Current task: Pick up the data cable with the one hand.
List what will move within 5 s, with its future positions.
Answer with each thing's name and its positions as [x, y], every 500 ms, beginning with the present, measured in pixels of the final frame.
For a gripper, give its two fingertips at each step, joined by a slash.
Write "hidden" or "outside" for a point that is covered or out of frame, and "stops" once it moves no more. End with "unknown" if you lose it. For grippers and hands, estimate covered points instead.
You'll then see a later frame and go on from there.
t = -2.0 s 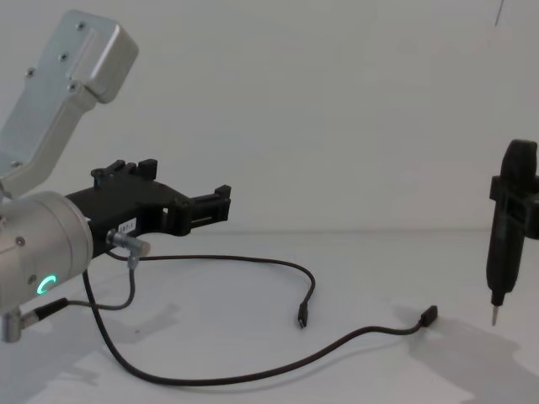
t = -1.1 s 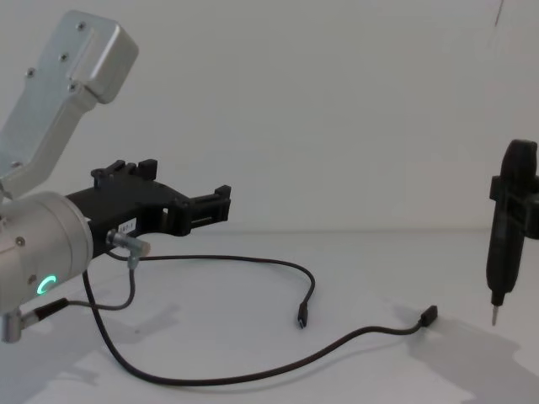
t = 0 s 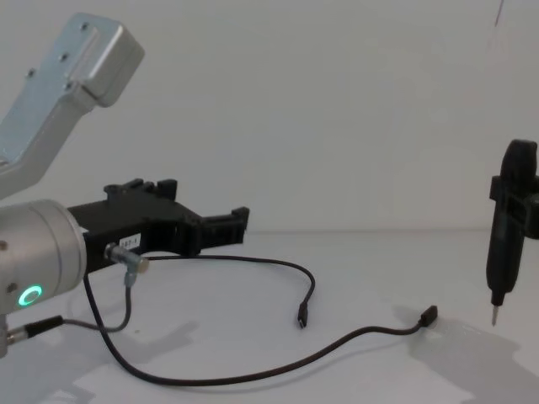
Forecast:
black data cable: [240, 323] [240, 323] [240, 323] [240, 323] [240, 323] [240, 323] [240, 323] [238, 322] [230, 318] [227, 312] [224, 295]
black test pen: [510, 226] [510, 226] [510, 226] [510, 226] [510, 226] [510, 226] [510, 226] [510, 226] [509, 225] [506, 212] [492, 156]
left gripper: [241, 222]/[168, 191] [275, 255]/[203, 222] [307, 275]/[237, 240] [333, 306]/[264, 271] [348, 321]/[280, 287] [360, 333]/[292, 299] [369, 341]/[305, 310] [361, 336]/[320, 315] [347, 329]/[334, 320] [342, 317]/[337, 312] [338, 277]/[332, 271]
right gripper: [498, 190]/[517, 185] [498, 190]/[517, 185] [498, 190]/[517, 185] [498, 190]/[517, 185] [498, 190]/[517, 185] [498, 190]/[517, 185] [498, 190]/[517, 185] [498, 190]/[517, 185] [498, 190]/[517, 185] [495, 176]/[514, 172] [483, 118]/[502, 115]

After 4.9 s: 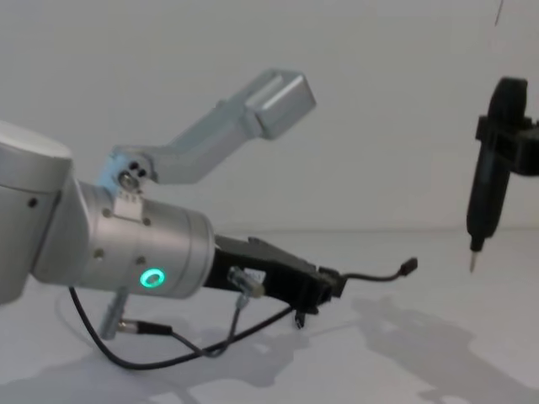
black data cable: [224, 300] [223, 278] [222, 270] stops
black test pen: [494, 167] [484, 109] [489, 71] [479, 85] [468, 94] [456, 98] [448, 100] [444, 98] stops
left gripper: [340, 285]/[334, 279] [328, 245]/[322, 237] [325, 231]/[318, 223] [324, 228]/[318, 219] stops
right gripper: [484, 130]/[504, 127] [476, 70]/[495, 68] [482, 32]/[501, 31] [472, 49]/[491, 48] [460, 58]/[480, 58] [449, 63]/[468, 62] [441, 64]/[461, 64] [437, 63]/[456, 62] stops

